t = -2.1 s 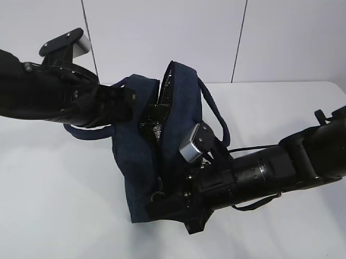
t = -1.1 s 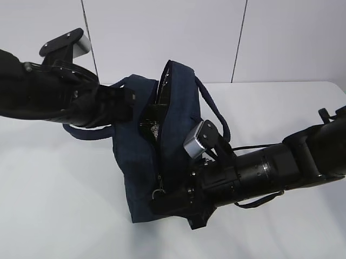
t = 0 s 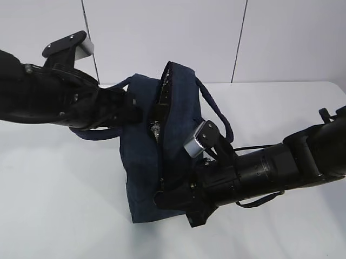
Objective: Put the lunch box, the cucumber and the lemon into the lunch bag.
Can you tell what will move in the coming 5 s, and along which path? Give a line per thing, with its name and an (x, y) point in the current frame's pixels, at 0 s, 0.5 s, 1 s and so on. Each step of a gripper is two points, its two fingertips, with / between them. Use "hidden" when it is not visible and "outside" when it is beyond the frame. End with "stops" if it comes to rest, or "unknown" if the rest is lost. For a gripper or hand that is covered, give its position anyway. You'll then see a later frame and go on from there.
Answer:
robot's left gripper: (124, 120)/(143, 116) (111, 87)/(139, 90) (98, 135)/(127, 148) (100, 152)/(129, 167) (108, 159)/(136, 174) (126, 163)/(127, 164) (129, 171)/(130, 171) stops
robot's right gripper: (157, 202)/(157, 202) (157, 202)/(157, 202) (156, 202)/(156, 202) (156, 202)/(156, 202) (155, 205)/(155, 205) (155, 205)/(155, 205) (153, 208)/(153, 208) (154, 212)/(154, 212) (161, 208)/(161, 208) (171, 181)/(171, 181) (169, 156)/(169, 156)

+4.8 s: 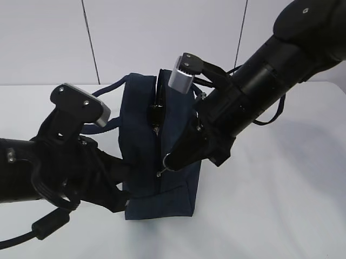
robot's right gripper: (172, 164)/(172, 164) (163, 127)/(163, 127) (160, 103)/(160, 103) (147, 86)/(147, 86) (156, 72)/(156, 72) (161, 60)/(161, 60) (152, 56)/(152, 56) (161, 71)/(161, 71) (163, 78)/(163, 78) (167, 97)/(167, 97) (165, 98)/(165, 98)

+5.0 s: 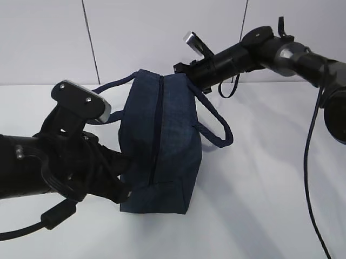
navy fabric lunch bag: (160, 141) (155, 137) (139, 131) (128, 127) (121, 126) (114, 125) (107, 124) stops
robot's left gripper: (130, 165)/(130, 165) (124, 149)/(124, 149) (86, 128)/(86, 129) (72, 114)/(72, 114) (66, 103)/(67, 103) (30, 118)/(57, 120) (20, 112)/(41, 115) outside outside outside outside
robot's right gripper: (166, 96)/(166, 96) (174, 81)/(183, 83) (174, 76)/(184, 78) (192, 89)/(202, 88) (210, 68)/(221, 66) (216, 64)/(227, 62) (233, 75)/(244, 71) (249, 100)/(259, 93) (331, 101)/(344, 87) outside outside

